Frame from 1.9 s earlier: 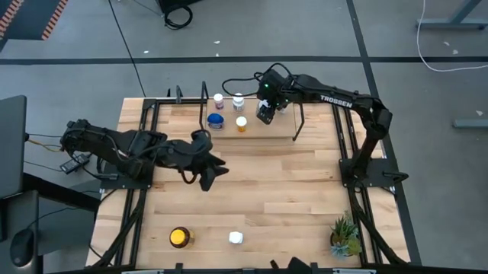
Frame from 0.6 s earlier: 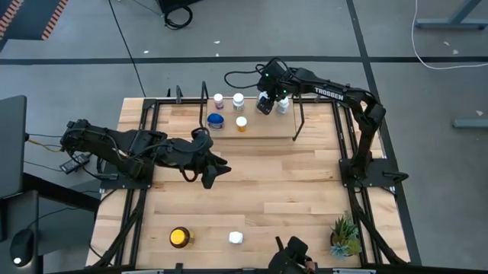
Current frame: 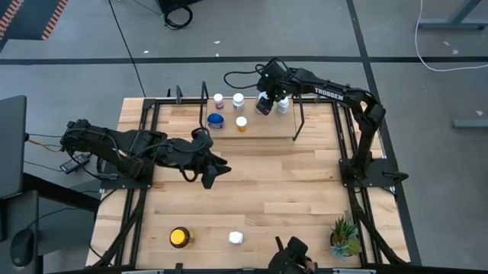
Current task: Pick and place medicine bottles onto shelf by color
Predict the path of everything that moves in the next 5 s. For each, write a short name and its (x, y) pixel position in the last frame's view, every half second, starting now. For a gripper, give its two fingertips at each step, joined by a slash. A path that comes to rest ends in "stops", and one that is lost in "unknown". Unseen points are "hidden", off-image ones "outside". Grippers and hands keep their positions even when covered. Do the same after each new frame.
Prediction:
robot's left gripper: (227, 162)/(231, 168) (227, 162)/(231, 168) (227, 162)/(231, 168) (227, 163)/(231, 169) (227, 163)/(231, 168) (227, 163)/(231, 169) (227, 164)/(230, 170) (211, 174)/(213, 183) (198, 186)/(197, 196) (201, 189)/(200, 199) (179, 205)/(176, 215)
robot's right gripper: (261, 104)/(267, 96) (261, 104)/(268, 96) (259, 104)/(267, 95) (259, 102)/(266, 95) (258, 101)/(265, 94) (257, 101)/(265, 93) (259, 103)/(269, 94) (253, 138)/(263, 128) (246, 175)/(256, 162) (247, 216)/(252, 198) (239, 235)/(244, 217)

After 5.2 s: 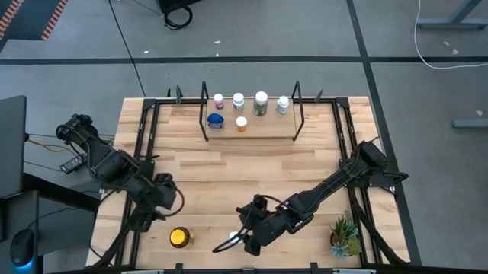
robot's right gripper: (236, 236)/(241, 218) (237, 253)/(240, 234) (234, 242)/(237, 224) (235, 244)/(236, 225) (238, 249)/(236, 230) (240, 248)/(238, 230) (237, 247)/(236, 228) (236, 247)/(235, 229) (236, 246)/(234, 228) (236, 247)/(234, 230) (236, 248)/(234, 232)

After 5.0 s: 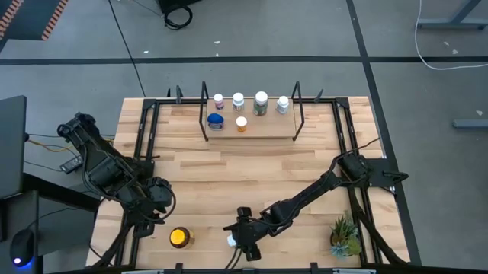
small white bottle: (234, 240) (233, 237) (233, 234) hidden hidden hidden hidden (268, 126) stops
robot's left gripper: (165, 213)/(164, 223) (165, 213)/(164, 223) (165, 213)/(164, 223) (166, 205)/(166, 215) (169, 201)/(171, 210) (171, 199)/(173, 208) stops
robot's right gripper: (236, 248)/(234, 232) (234, 245)/(233, 231) (234, 243)/(233, 233) (237, 190)/(241, 182) (252, 135)/(259, 130) (259, 125)/(266, 121) (260, 129)/(267, 125) (267, 128)/(274, 124) (264, 128)/(270, 123) stops

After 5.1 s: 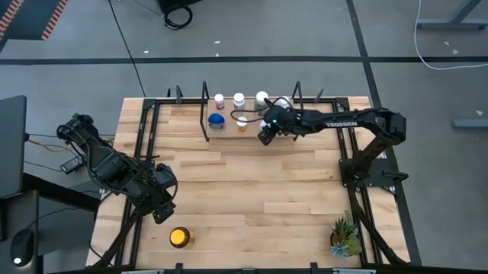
robot's left gripper: (171, 198)/(175, 206) (172, 198)/(176, 206) (173, 197)/(177, 205) (173, 197)/(177, 205) (174, 198)/(177, 206) (174, 198)/(178, 206) (175, 197)/(178, 205) (173, 200)/(175, 209) (177, 193)/(181, 201) (181, 192)/(185, 200) (193, 192)/(197, 198)
robot's right gripper: (263, 128)/(269, 123) (262, 128)/(268, 123) (261, 125)/(267, 120) (259, 124)/(266, 118) (259, 123)/(266, 118) (258, 124)/(266, 119) (261, 124)/(269, 119) (257, 133)/(265, 128) (250, 154)/(257, 149) (245, 171)/(251, 164) (246, 187)/(251, 179)

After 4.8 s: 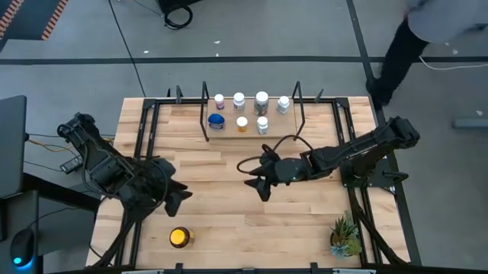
robot's left gripper: (187, 188)/(192, 194) (205, 202)/(209, 207) (215, 212)/(220, 218) (179, 224)/(184, 231) (174, 232)/(181, 238) (173, 235)/(186, 245) (168, 228)/(184, 243) (171, 233)/(186, 249) (174, 232)/(186, 246) (180, 231)/(187, 241) (207, 201)/(211, 212)
robot's right gripper: (245, 182)/(249, 174) (248, 190)/(251, 181) (252, 204)/(254, 193) (250, 198)/(253, 188) (249, 195)/(252, 185) (251, 201)/(253, 191) (253, 202)/(256, 192) (253, 202)/(256, 192) (253, 201)/(256, 191) (252, 196)/(255, 187) (268, 187)/(272, 178)

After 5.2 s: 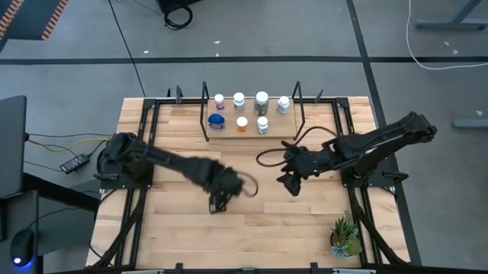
robot's left gripper: (218, 184)/(220, 196) (231, 160)/(231, 172) (238, 164)/(236, 178) (222, 165)/(222, 182) (216, 176)/(215, 191) (197, 174)/(200, 186) (191, 180)/(193, 193) (191, 182)/(192, 194) (192, 183)/(193, 195) (193, 181)/(196, 192) (193, 178)/(197, 190)
robot's right gripper: (277, 181)/(281, 172) (277, 172)/(283, 165) (278, 185)/(284, 177) (277, 184)/(282, 174) (268, 183)/(271, 168) (253, 190)/(257, 173) (241, 177)/(249, 164) (238, 174)/(246, 160) (237, 177)/(245, 163) stops

